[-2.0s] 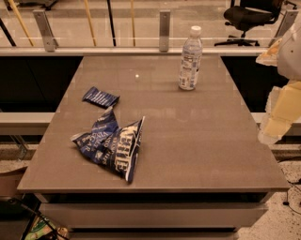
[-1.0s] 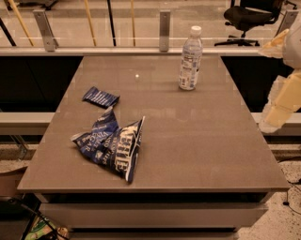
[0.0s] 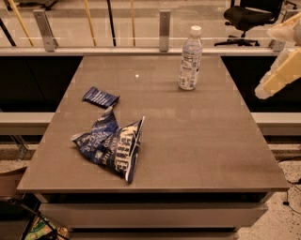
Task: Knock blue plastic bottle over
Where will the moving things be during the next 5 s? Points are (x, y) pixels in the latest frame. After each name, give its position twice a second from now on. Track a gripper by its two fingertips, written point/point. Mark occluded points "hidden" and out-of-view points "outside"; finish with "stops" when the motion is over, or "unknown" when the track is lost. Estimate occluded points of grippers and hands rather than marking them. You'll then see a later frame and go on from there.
robot gripper with yellow fingers: (260, 95)/(268, 32) (254, 85)/(269, 25) (249, 80)/(267, 22) (244, 77)/(263, 23) (239, 75)/(260, 23) (235, 73)/(252, 22) (229, 71)/(244, 24) (222, 70)/(235, 28) (212, 70)/(224, 32) (202, 70)/(213, 35) (197, 72)/(208, 39)

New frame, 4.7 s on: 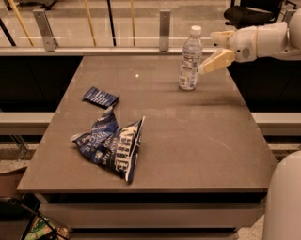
clear plastic water bottle: (190, 61) (190, 61) (190, 61) (190, 61) (190, 61) (190, 61) (189, 61) (187, 61) (189, 60) (193, 59) (201, 57)
robot gripper with yellow fingers: (200, 70)/(211, 36) (196, 73)/(207, 40) (191, 76)/(203, 44) (188, 77)/(200, 47) (183, 75)/(197, 49) (180, 72)/(190, 54) (178, 69)/(185, 56) (177, 68)/(183, 56) (179, 67)/(184, 55) (183, 66)/(188, 54) (190, 64)/(194, 52)

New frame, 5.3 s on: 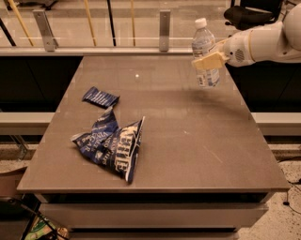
clear plastic water bottle: (206, 56) (213, 53) (215, 53) (213, 56) (210, 61) (208, 66) (206, 69) (204, 73) (202, 77) (200, 81) (198, 83)
robot gripper with yellow fingers: (194, 64)/(198, 52) (200, 62)/(204, 50) (202, 62)/(205, 51) (201, 65)/(204, 53) (198, 69)/(202, 58) (196, 75)/(200, 62) (195, 78)/(199, 66) (195, 82)/(199, 69) (193, 86)/(197, 73) (191, 90)/(196, 77) (190, 93)/(194, 80)

